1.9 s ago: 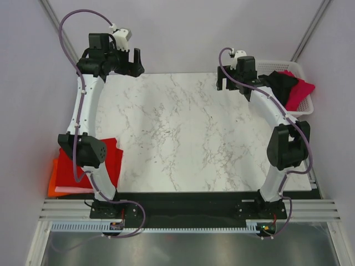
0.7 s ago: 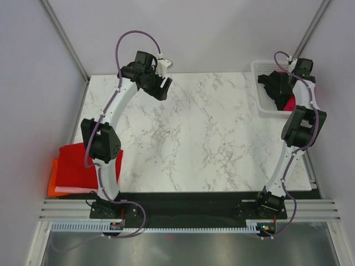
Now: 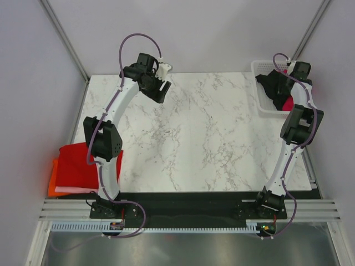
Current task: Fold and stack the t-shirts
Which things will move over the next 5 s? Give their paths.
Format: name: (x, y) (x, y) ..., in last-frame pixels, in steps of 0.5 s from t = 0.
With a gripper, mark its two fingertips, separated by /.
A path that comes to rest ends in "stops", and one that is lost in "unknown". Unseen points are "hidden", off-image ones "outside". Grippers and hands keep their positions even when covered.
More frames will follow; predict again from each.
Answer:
crimson t-shirt: (292, 91) (290, 91) (287, 91) (287, 92) (287, 92) (287, 91) (272, 73) (215, 78) (211, 110) (216, 119) (216, 119)
robot's left gripper: (152, 94)/(163, 102) (153, 95)/(164, 102) (155, 95)/(166, 102) (156, 95)/(166, 103) (156, 95)/(167, 103) (156, 95)/(167, 103) (153, 81)/(165, 91) (119, 78)/(136, 86) (126, 88)/(140, 95) (122, 97)/(136, 104) (108, 96)/(124, 101)
robot's right gripper: (280, 92)/(290, 92) (278, 88)/(287, 88) (266, 91)/(275, 89) (279, 86)/(288, 84) (285, 90)/(296, 89) (289, 94)/(289, 94) (290, 38)/(290, 38) (227, 40)/(227, 40) (220, 112)/(225, 106) (191, 130)/(194, 124) (187, 135)/(191, 127)

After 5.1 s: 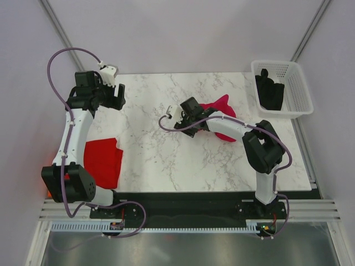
crimson t-shirt: (216, 119) (216, 118) (216, 119) (216, 119) (216, 118) (214, 120) (204, 128) (194, 136) (190, 139) stops
robot's left gripper: (109, 96)/(124, 101) (110, 96)/(126, 101) (111, 96)/(127, 100) (112, 97)/(127, 102) (111, 98)/(126, 102) (110, 98)/(126, 102) (103, 92)/(120, 94) (109, 89)/(123, 92) (147, 105)/(156, 110) (148, 117)/(153, 121) (152, 120)/(156, 123)
robot's right gripper: (187, 133)/(190, 126) (192, 130)/(193, 128) (193, 114)/(193, 114) (193, 127)/(194, 123) (193, 130)/(194, 126) (192, 121)/(192, 121) (180, 53)/(180, 53) (230, 103)/(230, 103) (234, 126)/(234, 126) stops

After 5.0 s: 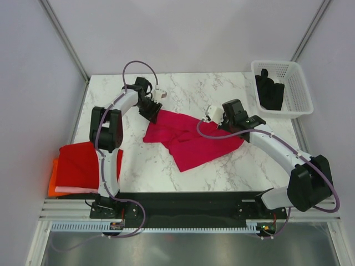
crimson t-shirt: (191, 139) (190, 138) (186, 132) (186, 125) (176, 111) (176, 99) (177, 112) (177, 122) stops
robot's left gripper: (152, 120)/(156, 123) (154, 121)/(154, 121) (140, 86)/(140, 86) (135, 104)/(135, 104) (128, 69)/(128, 69) (110, 54)/(110, 54) (127, 66)/(127, 66) (134, 87)/(134, 87) (135, 93)/(135, 93) stops
robot's right gripper: (233, 125)/(233, 125) (233, 125)/(233, 125) (236, 92)/(236, 92) (240, 117)/(240, 117) (243, 84)/(243, 84) (256, 85)/(256, 85) (234, 107)/(234, 107) (231, 101)/(236, 95) (216, 151)/(216, 148) (213, 146)/(213, 143) (212, 144)/(212, 141)

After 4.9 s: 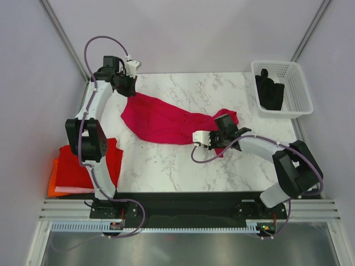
crimson t-shirt: (177, 124) (177, 124) (180, 113) (192, 96) (207, 96) (194, 128) (185, 148) (187, 140) (188, 132) (188, 129) (188, 128)
robot's left gripper: (135, 94)/(135, 94) (135, 94)/(135, 94) (127, 73)/(127, 73) (110, 50)/(110, 50) (82, 51)/(82, 51) (85, 46)/(85, 46) (133, 85)/(133, 85) (141, 89)/(141, 89) (139, 76)/(139, 76) (139, 79)/(139, 79) (135, 77)/(135, 77)
robot's right gripper: (212, 144)/(212, 141) (213, 138)/(213, 138) (234, 63)/(234, 63) (266, 40)/(266, 40) outside (341, 1)/(341, 1) (237, 64)/(237, 64) (236, 72)/(236, 72) (233, 65)/(233, 65) (239, 73)/(239, 73) (244, 81)/(244, 81)

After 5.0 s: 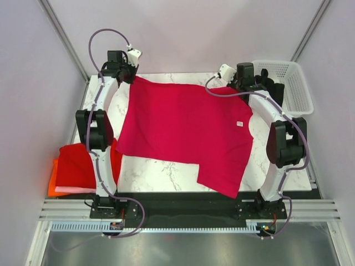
crimson t-shirt: (188, 128) (188, 131) (188, 133) (188, 136) stops
robot's left gripper: (135, 78)/(135, 78) (132, 80)/(132, 80) (130, 82)/(130, 82) (124, 100)/(128, 101) (124, 91)/(128, 93) (128, 98)/(131, 100) (128, 99)/(131, 100) (128, 100)/(131, 102) (131, 100)/(134, 102) (131, 85)/(134, 87) (135, 97)/(138, 98)
robot's right gripper: (244, 82)/(244, 82) (248, 90)/(248, 90) (250, 99)/(250, 99) (243, 128)/(245, 126) (232, 125)/(234, 122) (223, 114)/(226, 111) (222, 119)/(224, 117) (223, 120)/(223, 120) (208, 132)/(210, 128) (232, 110)/(236, 106) (238, 110)/(242, 108)

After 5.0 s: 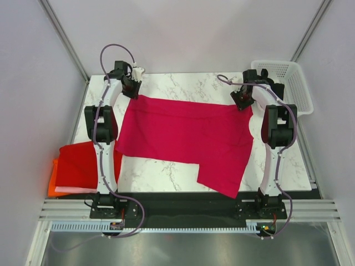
crimson t-shirt: (189, 137) (191, 132) (192, 125) stops
robot's left gripper: (135, 97)/(138, 98) (136, 101)/(138, 102) (137, 94)/(140, 96) (131, 74)/(136, 76) (128, 92)/(132, 95) (130, 110)/(134, 112) (128, 110)/(132, 112) (122, 114)/(127, 117) (121, 131)/(126, 133) (122, 144)/(127, 146) (125, 146)/(125, 146)
robot's right gripper: (238, 110)/(242, 108) (238, 102)/(242, 99) (238, 95)/(242, 92) (239, 90)/(245, 86) (238, 133)/(241, 127) (241, 173)/(239, 167) (244, 178)/(241, 171) (243, 175)/(243, 174) stops

